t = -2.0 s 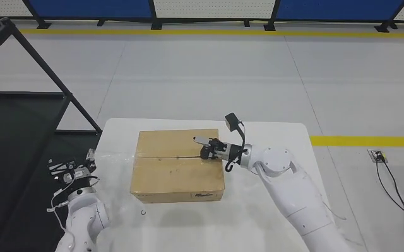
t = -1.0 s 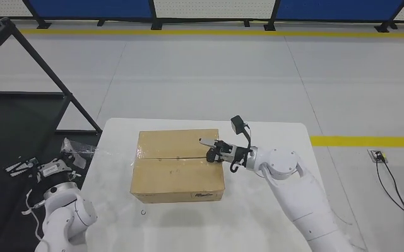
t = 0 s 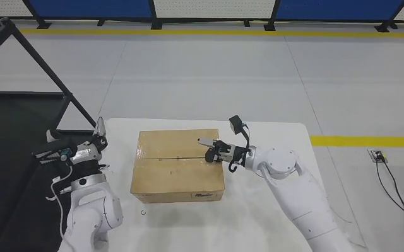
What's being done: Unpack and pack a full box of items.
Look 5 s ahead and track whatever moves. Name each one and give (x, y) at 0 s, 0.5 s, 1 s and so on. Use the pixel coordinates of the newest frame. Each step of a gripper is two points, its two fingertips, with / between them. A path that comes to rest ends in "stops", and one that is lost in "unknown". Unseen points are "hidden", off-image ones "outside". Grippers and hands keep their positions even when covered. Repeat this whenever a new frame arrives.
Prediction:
clear tape strip: (122, 149) (134, 151) (142, 154) (148, 157) (155, 156) (163, 157) (170, 159) (174, 162) (177, 165) stops
robot's left gripper: (48, 133)/(104, 118) (75, 128)/(131, 120) (94, 126)/(149, 123) (107, 121)/(161, 122) (126, 119)/(179, 124) (148, 120)/(197, 129) (161, 120)/(208, 131) (167, 120)/(213, 132) (100, 115)/(162, 114) (30, 145)/(77, 141) (48, 146)/(91, 147)
robot's right gripper: (199, 139)/(208, 154) (198, 139)/(207, 155) (203, 136)/(211, 152) (207, 136)/(215, 154) (210, 137)/(218, 154) (212, 137)/(219, 154) (216, 137)/(221, 154) (229, 135)/(231, 152) (234, 146)/(239, 158) (235, 150)/(240, 162) (230, 158)/(236, 171)

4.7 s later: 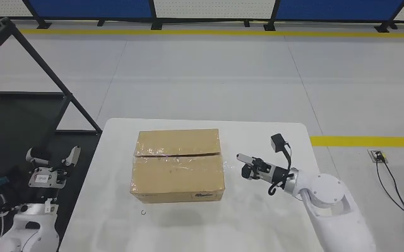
clear tape strip: (179, 166) (179, 166) (179, 166) (177, 165) (175, 164) (174, 162) (172, 160) (170, 158) (168, 158) (165, 156) (162, 156)
robot's left gripper: (37, 148)/(80, 148) (50, 147)/(93, 148) (46, 150)/(88, 150) (51, 153)/(92, 156) (77, 147)/(118, 154) (100, 143)/(140, 152) (102, 142)/(141, 150) (104, 141)/(143, 149) (105, 143)/(143, 151) stops
robot's right gripper: (238, 155)/(244, 169) (226, 158)/(232, 169) (222, 163)/(222, 163) (211, 161)/(212, 161) (207, 160)/(207, 160) (206, 158)/(206, 158) (200, 155)/(200, 155) (195, 155)/(196, 155) (193, 155)/(193, 155) (186, 150)/(186, 150) (177, 152)/(177, 152)

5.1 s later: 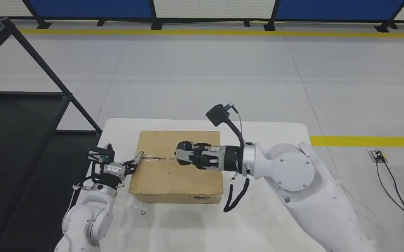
clear tape strip: (161, 156) (156, 154) (155, 154) (161, 151) (166, 152) (172, 153) (178, 153) (183, 154) (185, 156) stops
robot's right gripper: (174, 152)/(175, 152) (162, 147)/(162, 147) (156, 152)/(156, 152) (178, 144)/(178, 143) (197, 146)/(197, 146) (198, 146)/(198, 146) (210, 147)/(210, 147) (223, 148)/(223, 148) (227, 153)/(228, 153) (230, 156)/(231, 156) (231, 156)/(231, 157)

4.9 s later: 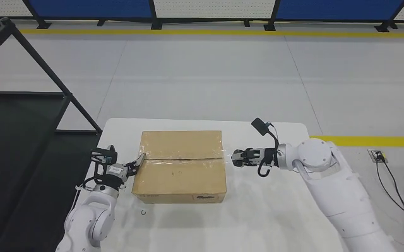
robot's left gripper: (110, 147)/(147, 155) (110, 148)/(147, 156) (110, 147)/(147, 156) (109, 147)/(146, 155) (84, 146)/(124, 146) (74, 156)/(114, 153) (72, 157)/(110, 154) (66, 156)/(105, 153) (63, 158)/(102, 154) (60, 161)/(98, 156) (63, 158)/(102, 155)
robot's right gripper: (231, 157)/(231, 157) (231, 158)/(231, 158) (228, 154)/(239, 162) (237, 136)/(249, 150) (232, 128)/(243, 140) (201, 142)/(208, 145) (184, 151)/(184, 151) (173, 157)/(173, 157) (160, 157)/(160, 157) (148, 160)/(148, 160) (150, 155)/(151, 155)

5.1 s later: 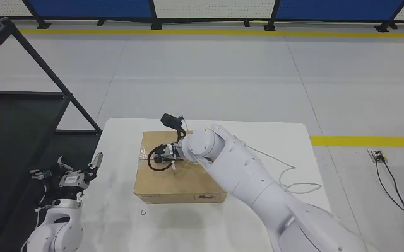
robot's left gripper: (64, 158)/(103, 154) (69, 155)/(108, 153) (72, 154)/(111, 152) (74, 153)/(113, 152) (74, 152)/(113, 151) (76, 151)/(115, 151) (76, 151)/(115, 151) (73, 154)/(112, 152) stops
robot's right gripper: (153, 154)/(153, 154) (162, 153)/(163, 153) (179, 156)/(180, 156) (203, 153)/(203, 153) (218, 150)/(218, 150) (228, 151)/(228, 151) (225, 155)/(226, 155) (213, 150)/(214, 150) (194, 154)/(194, 155) (172, 154)/(173, 154) (152, 151)/(152, 152)

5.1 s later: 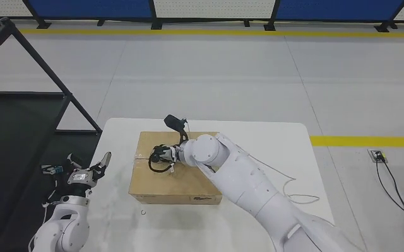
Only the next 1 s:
robot's right gripper: (150, 153)/(151, 153) (153, 146)/(154, 146) (183, 116)/(183, 117)

